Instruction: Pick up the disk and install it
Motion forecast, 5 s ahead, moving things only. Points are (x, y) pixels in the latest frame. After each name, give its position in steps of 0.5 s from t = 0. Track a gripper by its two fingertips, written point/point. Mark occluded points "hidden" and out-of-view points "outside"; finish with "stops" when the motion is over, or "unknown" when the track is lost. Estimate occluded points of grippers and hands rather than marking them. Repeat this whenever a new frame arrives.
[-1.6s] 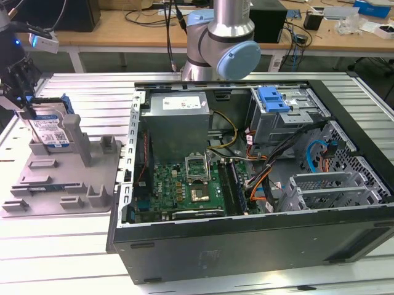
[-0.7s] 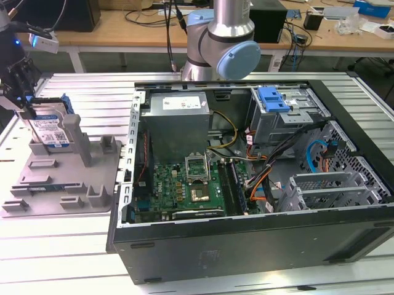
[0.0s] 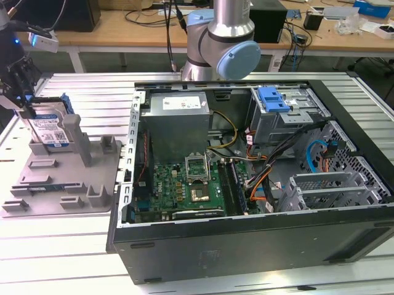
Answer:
hard disk in blue caddy: (50, 125) (49, 123) (48, 121) (45, 117) (44, 114) (41, 108) (37, 99) (33, 88) (28, 77) (24, 67) (21, 60)
gripper: (34, 109)/(29, 117) (33, 107)/(28, 115) (31, 104)/(26, 112) (29, 100)/(24, 107) (26, 95)/(21, 103) (23, 90)/(18, 98) (20, 84)/(14, 92) (13, 71)/(7, 78) (4, 54)/outside outside outside

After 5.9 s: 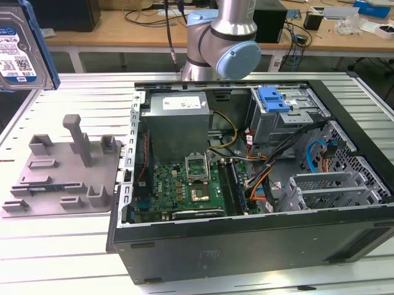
hard disk in blue caddy: (15, 47) (15, 47) (16, 48) (18, 52) (21, 55) (26, 59) (32, 63) (41, 69) (51, 74) (60, 80) (70, 85)
gripper: outside outside outside outside outside outside (1, 35)/outside (6, 38)/outside (16, 45)/(8, 54) (27, 50)/(19, 59) (41, 55)/(33, 65)

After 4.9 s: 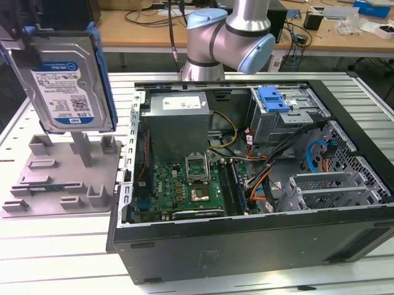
hard disk in blue caddy: (68, 84) (80, 90) (97, 95) (121, 101) (145, 106) (168, 111) (194, 115) (221, 118) (236, 120) (249, 121) (251, 121)
gripper: (38, 54)/(30, 64) (53, 59)/(46, 70) (69, 64)/(63, 75) (92, 69)/(88, 81) (112, 74)/(108, 86) (138, 79)/(137, 92) (167, 83)/(168, 97) (194, 87)/(196, 101) (221, 90)/(225, 104) (227, 90)/(232, 104) (228, 90)/(233, 104)

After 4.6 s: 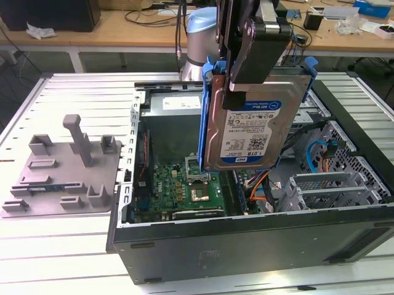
hard disk in blue caddy: (251, 121) (251, 121) (251, 121) (252, 121) (252, 120) (252, 120) (254, 120) (257, 120) (265, 121) (276, 121) (289, 121)
gripper: (228, 90)/(232, 104) (228, 90)/(233, 104) (228, 90)/(233, 104) (228, 89)/(232, 104) (228, 89)/(232, 104) (228, 90)/(233, 104) (230, 90)/(235, 104) (234, 90)/(239, 104) (241, 90)/(246, 105) (251, 91)/(258, 105) (264, 91)/(272, 106)

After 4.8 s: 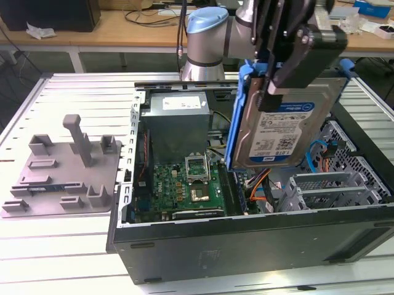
hard disk in blue caddy: (283, 121) (297, 122) (311, 122) (325, 123) (340, 123) (355, 124) (369, 124) (378, 124) stops
gripper: (259, 91)/(265, 106) (272, 92)/(280, 106) (288, 92)/(297, 107) (306, 93)/(316, 108) (322, 94)/(333, 109) (338, 95)/(350, 109) (354, 95)/(368, 110) (365, 95)/(379, 110) stops

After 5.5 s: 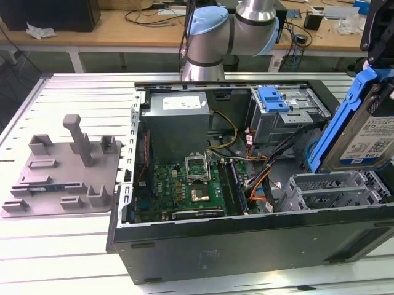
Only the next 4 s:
hard disk in blue caddy: (377, 124) (375, 123) (373, 123) (372, 122) (370, 121) (369, 121) stops
gripper: (364, 95)/(377, 110) (362, 95)/(376, 109) (359, 94)/(373, 109) (357, 93)/(370, 108) (355, 92)/(368, 106) (354, 91)/(367, 105) stops

